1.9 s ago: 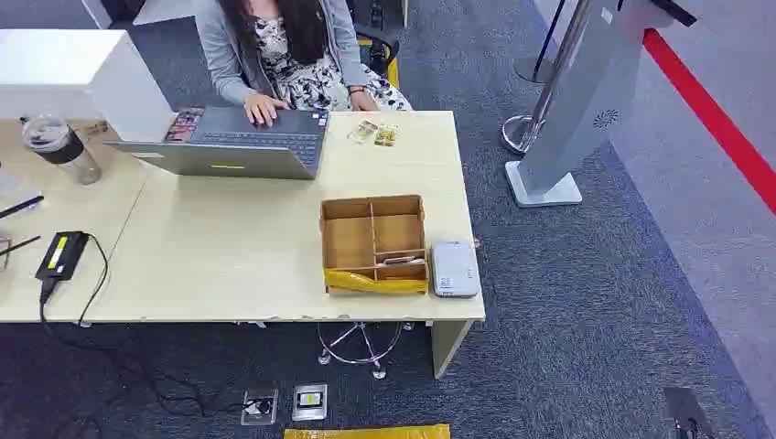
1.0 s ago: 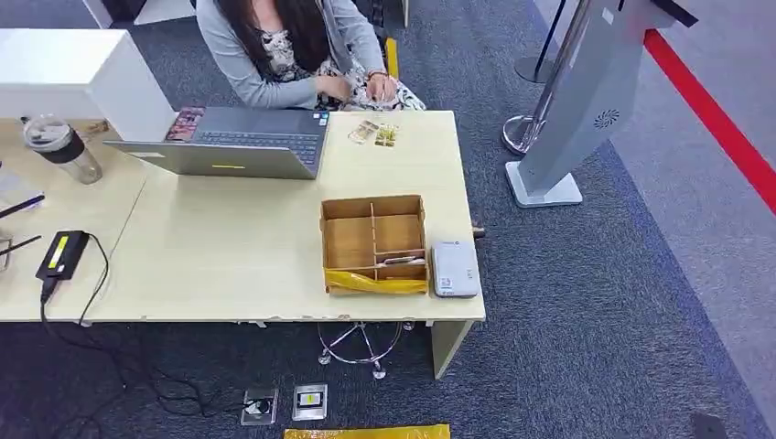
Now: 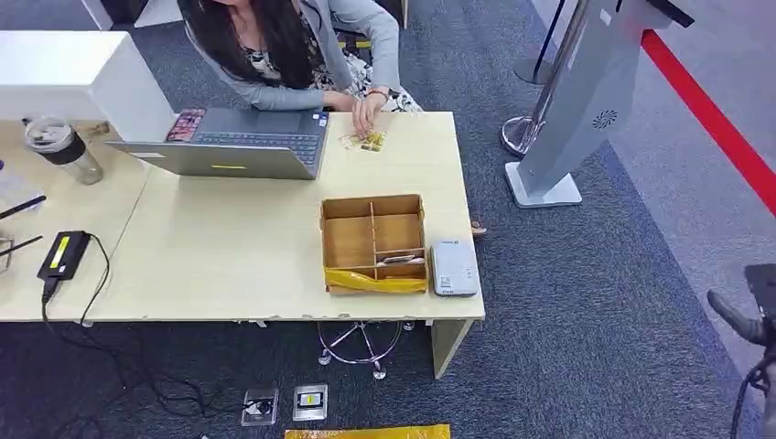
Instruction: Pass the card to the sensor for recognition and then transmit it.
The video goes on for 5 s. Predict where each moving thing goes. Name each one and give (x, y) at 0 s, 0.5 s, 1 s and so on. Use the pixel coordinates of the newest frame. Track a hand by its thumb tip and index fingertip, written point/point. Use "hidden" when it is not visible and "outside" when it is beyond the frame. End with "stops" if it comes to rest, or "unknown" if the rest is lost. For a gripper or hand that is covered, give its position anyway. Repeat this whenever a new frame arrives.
yellow printed card: (373, 141) (412, 132) (451, 122) (467, 164) (473, 159) (478, 162) (486, 164) (484, 175) (479, 207) (473, 241) (467, 261)
robot hand: (711, 295)/(771, 272) (607, 219)/(651, 187) (504, 143)/(531, 102) (478, 173)/(506, 122) (474, 173)/(502, 120) (470, 171)/(494, 131) (474, 167)/(488, 142) (477, 177)/(482, 160) (475, 211)/(476, 194) (469, 245)/(468, 230) (462, 266)/(460, 252)
human hand on the left: (358, 101)/(361, 109) (364, 101)/(368, 110) (370, 102)/(375, 110) (364, 103)/(369, 110) (363, 103)/(367, 110) (363, 102)/(368, 110) (364, 102)/(369, 109) (339, 100)/(343, 109) (331, 98)/(334, 109) (336, 97)/(340, 109) (338, 96)/(342, 109)
human hand on the right: (355, 121)/(361, 137) (400, 118)/(410, 127) (445, 114)/(460, 116) (453, 149)/(469, 154) (460, 147)/(475, 149) (466, 151)/(483, 154) (469, 158)/(486, 156) (395, 141)/(408, 147) (348, 127)/(360, 140) (352, 116)/(362, 126) (356, 105)/(364, 112)

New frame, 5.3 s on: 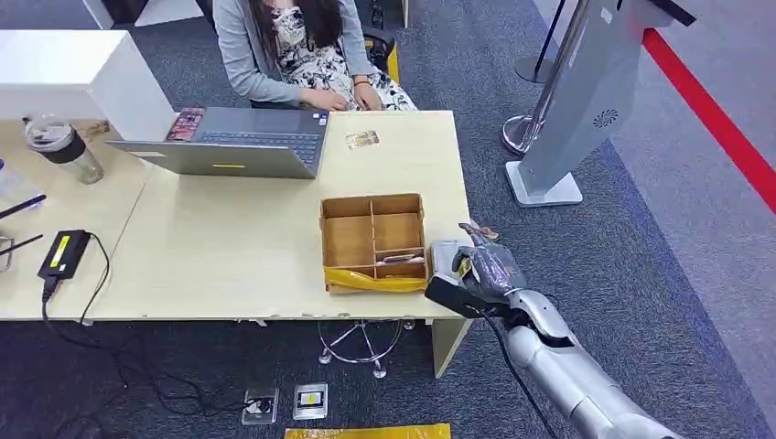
yellow printed card: (464, 267) (465, 262) (461, 231) (434, 170) (390, 177) (362, 160) hidden (370, 133) stops
robot hand: (461, 272)/(457, 258) (461, 266)/(458, 253) (458, 234)/(455, 220) (434, 172)/(428, 156) (392, 179)/(384, 163) (362, 187)/(357, 159) (332, 198)/(342, 144) (350, 201)/(366, 139) (383, 198)/(399, 132) (393, 223)/(405, 150) (397, 255)/(404, 174)
human hand on the left: (342, 97)/(346, 109) (341, 96)/(346, 108) (349, 86)/(358, 104) (373, 85)/(378, 118) (385, 152)/(374, 190) (360, 151)/(356, 181) (355, 128)/(352, 146) (328, 77)/(326, 93) (262, 13)/(272, 16) (285, 32)/(296, 36) (331, 71)/(340, 80)
human hand on the right: (359, 104)/(367, 112) (357, 104)/(366, 112) (358, 104)/(367, 111) (361, 104)/(371, 111) (365, 106)/(375, 112) (362, 107)/(370, 113) (360, 107)/(368, 113) (356, 101)/(364, 111) (346, 93)/(354, 106) (346, 89)/(353, 103) (348, 85)/(355, 99)

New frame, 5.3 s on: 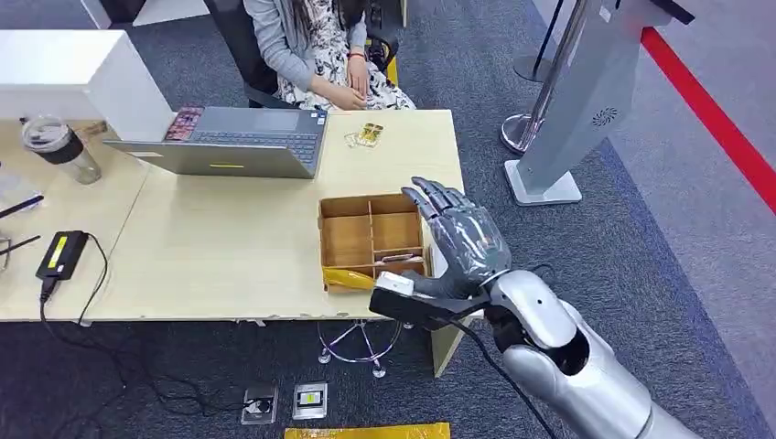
robot hand: (400, 274)/(404, 189) (404, 268)/(398, 189) (391, 260)/(389, 185) (387, 266)/(387, 194) (386, 275)/(387, 206) (382, 278)/(383, 211) (378, 279)/(378, 213) (372, 278)/(373, 212) (372, 279)/(371, 211) (381, 281)/(372, 210) (390, 284)/(373, 210)

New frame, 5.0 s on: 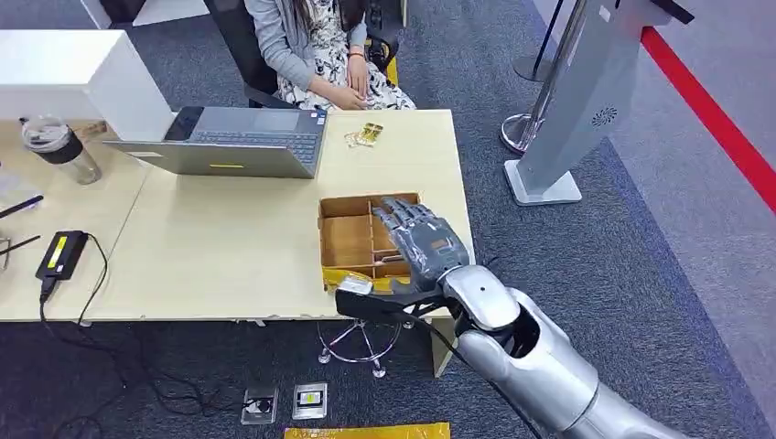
yellow and white card: (398, 260) (398, 260) (398, 260) (398, 260) (398, 260) (398, 260) (398, 260) (398, 258) (397, 246) (385, 221) hidden
robot hand: (390, 284)/(373, 210) (389, 297)/(381, 226) (390, 283)/(384, 212) (389, 283)/(386, 216) (389, 283)/(387, 219) (391, 283)/(389, 221) (395, 282)/(389, 226) (397, 274)/(391, 235) (397, 256)/(393, 239) (388, 231)/(381, 216) (375, 213)/(367, 188)
human hand on the right: (349, 84)/(356, 97) (350, 84)/(358, 97) (350, 84)/(358, 97) (350, 84)/(358, 97) (350, 84)/(358, 97) (350, 84)/(358, 97) (350, 84)/(357, 97) (349, 85)/(356, 98) (351, 91)/(358, 102) (357, 99)/(363, 107) (361, 103)/(367, 110)

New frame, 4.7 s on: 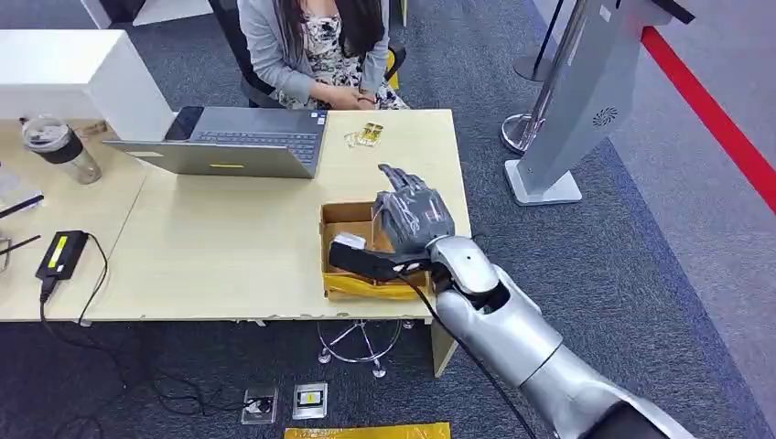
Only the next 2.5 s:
yellow and white card: (381, 211) hidden hidden hidden hidden (394, 155)
robot hand: (384, 221)/(376, 206) (368, 208)/(362, 175) (352, 195)/(348, 145) (336, 182)/(333, 114) (505, 182)/(517, 135) (640, 182)/(664, 152)
human hand on the left: (366, 95)/(373, 103) (363, 105)/(370, 116) (360, 115)/(366, 130) (356, 125)/(363, 143) (351, 109)/(355, 124) (347, 96)/(349, 108)

